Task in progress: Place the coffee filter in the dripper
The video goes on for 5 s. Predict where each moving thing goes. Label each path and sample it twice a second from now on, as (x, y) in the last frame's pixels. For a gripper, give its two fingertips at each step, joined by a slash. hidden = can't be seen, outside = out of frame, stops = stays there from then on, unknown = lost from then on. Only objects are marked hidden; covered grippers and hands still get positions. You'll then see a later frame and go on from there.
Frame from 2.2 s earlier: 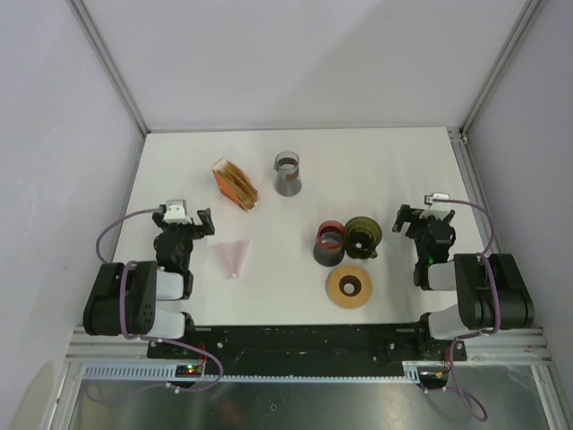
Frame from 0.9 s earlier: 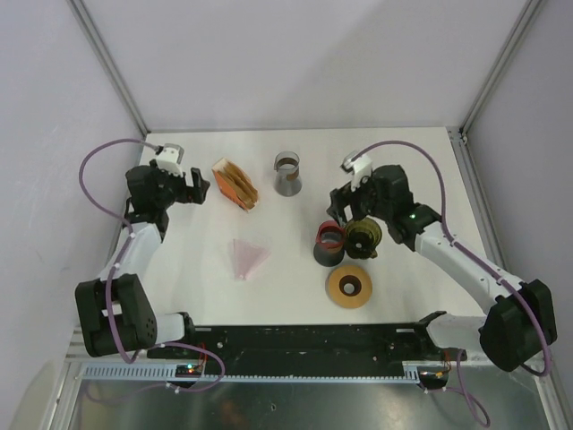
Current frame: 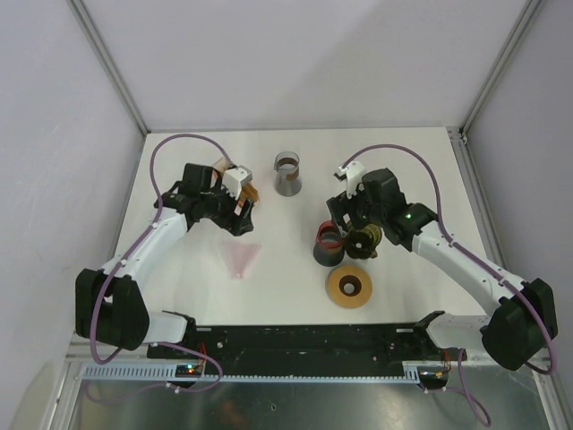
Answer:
wooden ring holder: (349, 287) (349, 287) (349, 287) (351, 286) (351, 285) (345, 291) (336, 292) (324, 254) (339, 230) (334, 231) (333, 232)
robot's right gripper: (333, 221)/(355, 206) (350, 243)/(379, 234) (354, 282)/(381, 278) (351, 283)/(372, 281) (355, 285)/(372, 284) (356, 286)/(369, 285) (339, 296)/(351, 291) (331, 240)/(344, 233) (348, 225)/(361, 218) (339, 227)/(351, 220) (338, 228)/(350, 221)

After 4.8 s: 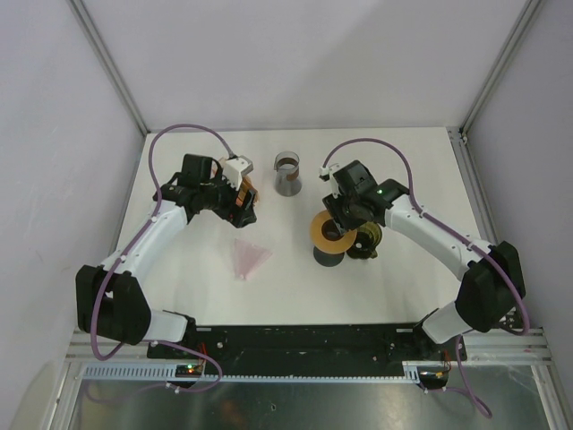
clear pink cone dripper: (248, 258) (239, 257) (231, 256) (235, 256) (241, 259) (242, 263) (237, 267) (237, 267) (242, 265) (248, 266) (247, 261)
robot's left gripper: (237, 204)/(255, 219) (237, 204)/(256, 219) (235, 204)/(254, 218) (209, 210)/(231, 222) (212, 230)/(232, 238) (224, 244)/(237, 251) (220, 254)/(231, 261) (220, 221)/(235, 230) (230, 234)/(244, 249) (241, 238)/(251, 252) (249, 254)/(253, 261)
robot's right gripper: (339, 228)/(351, 221) (336, 229)/(351, 220) (333, 229)/(351, 218) (334, 220)/(355, 208) (336, 219)/(357, 206) (337, 219)/(359, 206) (337, 221)/(358, 208) stops

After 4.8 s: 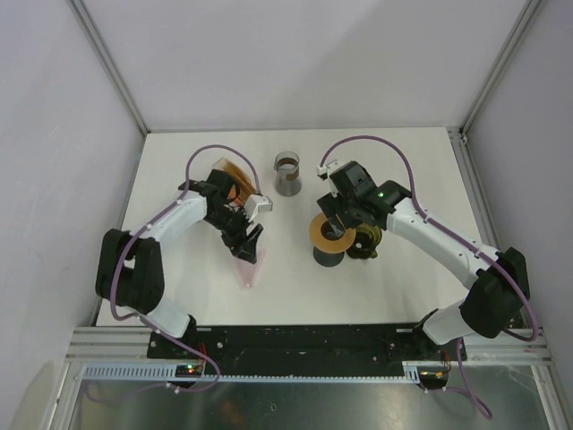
clear pink cone dripper: (248, 265) (244, 253) (276, 209) hidden hidden hidden hidden hidden (338, 218) stops
robot's left gripper: (248, 247)/(256, 261) (252, 255)/(252, 255) (285, 208)/(285, 208) (344, 218)/(344, 218) (354, 220)/(354, 220) (348, 231)/(348, 231) (347, 227)/(349, 239) (345, 217)/(349, 240) (341, 200)/(350, 225) (302, 182)/(320, 194) (311, 204)/(322, 211)
robot's right gripper: (337, 226)/(358, 212) (337, 226)/(358, 212) (345, 205)/(369, 195) (371, 175)/(396, 171) (364, 177)/(386, 173) (359, 181)/(380, 176) (342, 192)/(362, 187) (338, 195)/(358, 189) (347, 196)/(366, 192) (349, 204)/(363, 201) (347, 210)/(358, 208)

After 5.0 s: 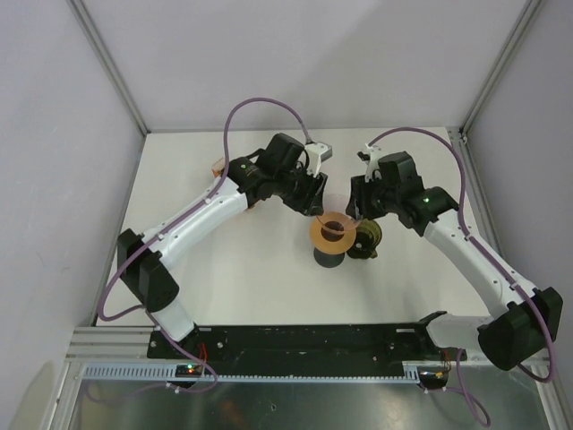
wooden ring holder: (332, 232) (338, 229) (336, 225) (335, 222) (335, 221) (335, 219) (336, 214) (337, 212) (336, 217) (335, 222) (334, 224)
clear pink cone dripper: (337, 218) (336, 220) (336, 215) (335, 212) (335, 211) (336, 209) (337, 204) (338, 202) (338, 206) (337, 212) (335, 213)
red-rimmed glass carafe: (329, 245) (334, 242) (333, 238) (332, 235) (331, 234) (331, 231) (332, 227) (333, 225) (333, 229) (332, 235) (331, 236)
robot's left gripper: (311, 205)/(322, 212) (317, 213)/(317, 213) (321, 205)/(321, 205) (319, 203)/(319, 203) (320, 204)/(320, 204) (321, 203)/(321, 203) (323, 198)/(323, 198) (324, 192)/(324, 192) (324, 197)/(327, 199) (320, 204)/(327, 209) (316, 195)/(324, 200)
robot's right gripper: (347, 211)/(358, 208) (351, 209)/(351, 209) (353, 204)/(353, 204) (349, 201)/(349, 201) (349, 201)/(349, 201) (349, 200)/(349, 200) (351, 196)/(351, 196) (352, 193)/(353, 193) (347, 198)/(351, 198) (342, 210)/(351, 208) (346, 204)/(352, 202)

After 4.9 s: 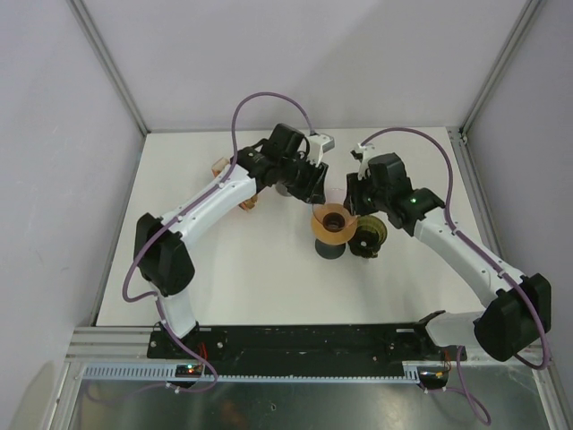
robot's left gripper: (316, 196)/(324, 201) (321, 200)/(321, 200) (320, 199)/(320, 199) (323, 199)/(323, 199) (324, 198)/(324, 198) (319, 203)/(325, 209) (316, 187)/(328, 197) (311, 183)/(323, 193) (308, 179)/(321, 189) (291, 169)/(305, 178) (240, 162)/(250, 164)
robot's right gripper: (345, 204)/(353, 202) (345, 203)/(348, 202) (344, 201)/(346, 200) (345, 202)/(347, 201) (345, 201)/(347, 201) (344, 202)/(346, 202) (343, 202)/(345, 201) (340, 215)/(353, 210) (338, 214)/(356, 206) (339, 197)/(362, 188) (348, 189)/(373, 180)

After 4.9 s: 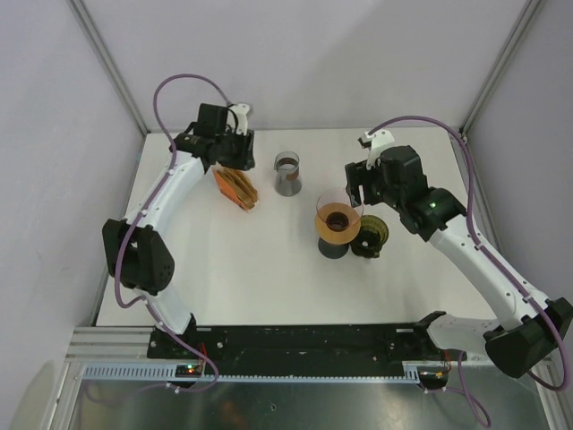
robot's left gripper: (244, 162)/(255, 164) (225, 163)/(233, 163) (224, 167)/(232, 167) (223, 168)/(231, 168) (222, 169)/(229, 169) (222, 170)/(230, 171) (224, 170)/(230, 171) (225, 170)/(230, 170) (229, 168)/(229, 168) (230, 166)/(230, 166) (229, 159)/(229, 159)

